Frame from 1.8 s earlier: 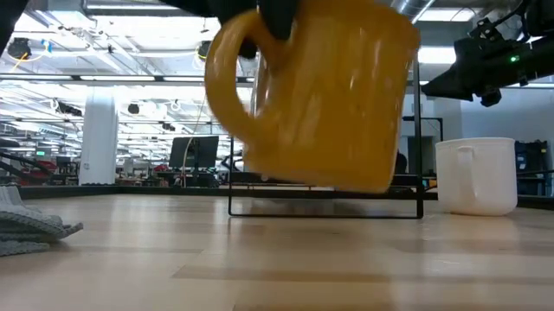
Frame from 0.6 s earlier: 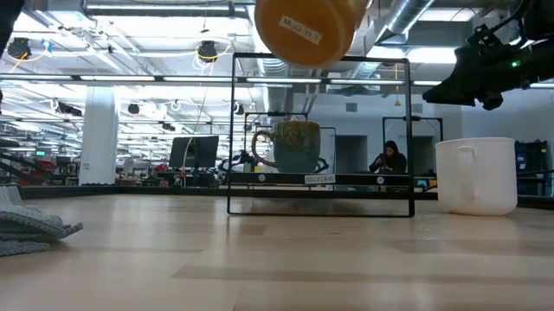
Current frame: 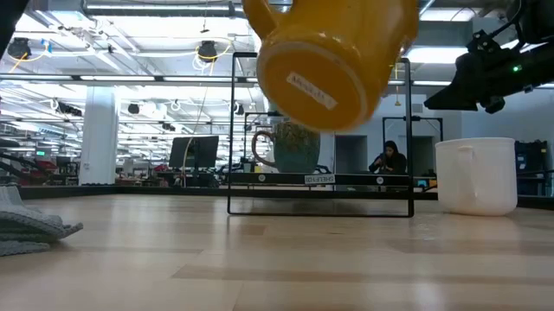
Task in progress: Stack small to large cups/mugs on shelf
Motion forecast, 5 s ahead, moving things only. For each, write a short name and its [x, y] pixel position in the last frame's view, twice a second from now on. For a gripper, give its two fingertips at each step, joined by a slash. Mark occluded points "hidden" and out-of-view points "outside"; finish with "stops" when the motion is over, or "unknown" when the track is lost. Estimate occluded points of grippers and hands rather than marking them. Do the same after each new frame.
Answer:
yellow mug: [334, 41] [342, 62] [355, 39] [328, 0] [303, 0] [293, 4] [309, 27] [319, 54] [323, 78] [324, 101] [320, 121]
robot's left gripper: outside [314, 20]/[331, 7] outside outside outside outside [287, 1]/outside [302, 36]/[309, 32] [303, 54]/[310, 50] [298, 78]/[304, 73] [293, 95]/[298, 91]

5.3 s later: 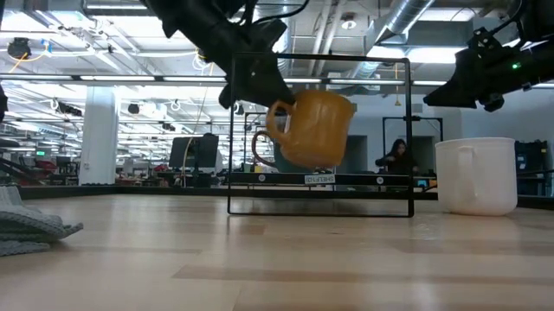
yellow mug: [313, 129] [307, 138] [296, 143] [293, 144] [291, 145] [288, 146] [288, 145] [287, 145] [289, 145] [293, 145] [295, 145]
robot's left gripper: [288, 107]/[293, 103] [283, 119]/[287, 115] [271, 132]/[275, 129] [271, 133]/[274, 130] [263, 138]/[264, 135] [260, 139]/[260, 136] [261, 137]/[260, 134] [261, 137]/[260, 133] [261, 138]/[260, 133] [269, 132]/[269, 126] [270, 131]/[270, 126]
robot's right gripper: [424, 101]/[428, 104] [423, 97]/[427, 100] [423, 95]/[427, 98] [421, 86]/[426, 90] stops

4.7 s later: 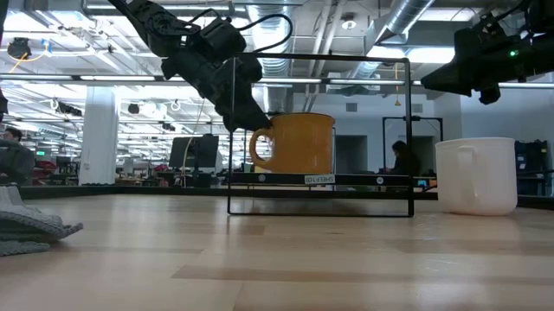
robot's left gripper: [270, 131]/[270, 126] [270, 131]/[270, 126] [269, 133]/[270, 127] [269, 132]/[271, 122] [262, 138]/[264, 123] [246, 73]/[249, 57] [229, 43]/[229, 20] [222, 46]/[219, 19] [220, 51]/[219, 28] [220, 55]/[219, 32] [214, 74]/[215, 52]
robot's right gripper: [421, 82]/[425, 86] [421, 83]/[425, 87] [421, 83]/[425, 87] [421, 83]/[425, 87] [421, 83]/[426, 87] [421, 83]/[425, 87] [421, 83]/[425, 87] [420, 82]/[424, 87] [424, 47]/[424, 52] [446, 37]/[443, 45] [453, 82]/[454, 92]

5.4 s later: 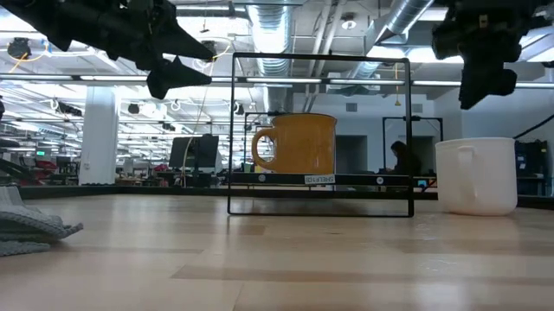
white mug: [476, 176] [476, 176] [476, 176] [477, 176] [479, 175] [476, 175] [432, 142] [384, 108] [360, 107] [336, 107] [319, 114]
robot's left gripper: [212, 79]/[213, 57] [209, 86]/[210, 65] [206, 93]/[207, 73] [205, 95]/[206, 75] [205, 95]/[206, 75] [205, 95]/[206, 75] [203, 97]/[204, 80] [192, 114]/[191, 101] [191, 115]/[189, 100] [179, 127]/[174, 114] [177, 130]/[170, 118]
robot's right gripper: [460, 99]/[462, 108] [470, 132]/[473, 137] [474, 149]/[476, 152] [475, 153]/[476, 154] [475, 153]/[475, 153] [475, 153]/[475, 153] [427, 115]/[427, 115] [412, 90]/[412, 90] [374, 98]/[374, 98] [361, 91]/[361, 91] [358, 87]/[358, 87]

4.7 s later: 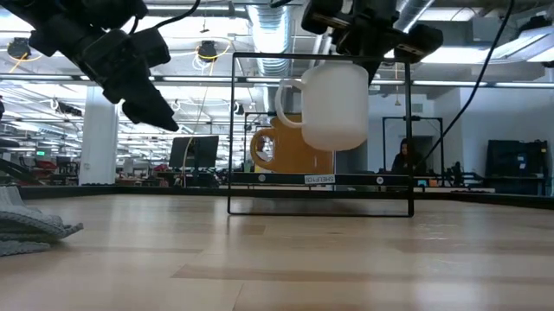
white mug: [326, 106] [314, 120] [306, 129] [305, 131] [303, 133] [302, 134] [302, 135] [301, 135] [299, 135] [298, 135] [294, 135]
robot's left gripper: [178, 129]/[172, 116] [177, 130]/[170, 118] [174, 133]/[167, 121] [174, 133]/[167, 121] [171, 135]/[164, 124] stops
robot's right gripper: [360, 87]/[360, 87] [350, 95]/[350, 95] [337, 105]/[337, 105] [339, 106]/[339, 106] [339, 110]/[339, 110] [335, 109]/[343, 111] [335, 109]/[343, 111] [334, 107]/[342, 109] [334, 107]/[342, 109] [334, 107]/[342, 109] [325, 105]/[333, 108]

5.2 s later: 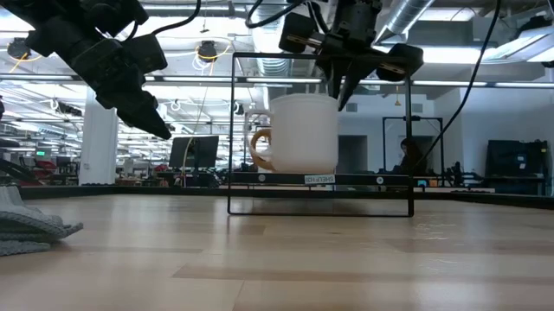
robot's left gripper: [170, 136]/[162, 126] [169, 137]/[161, 127] [167, 140]/[158, 130] [167, 140]/[158, 130] [167, 139]/[157, 130] [164, 142]/[154, 133] [163, 141]/[152, 131] [163, 141]/[151, 131] [163, 141]/[151, 130] [163, 141]/[151, 130] [162, 143]/[156, 131]
robot's right gripper: [329, 106]/[338, 109] [334, 107]/[342, 110] [334, 107]/[343, 109] [334, 107]/[343, 108] [334, 107]/[343, 108] [331, 106]/[340, 108] [314, 101]/[341, 108] [313, 103]/[349, 112] [330, 109]/[367, 114] [325, 103]/[362, 109] [321, 63]/[350, 72]

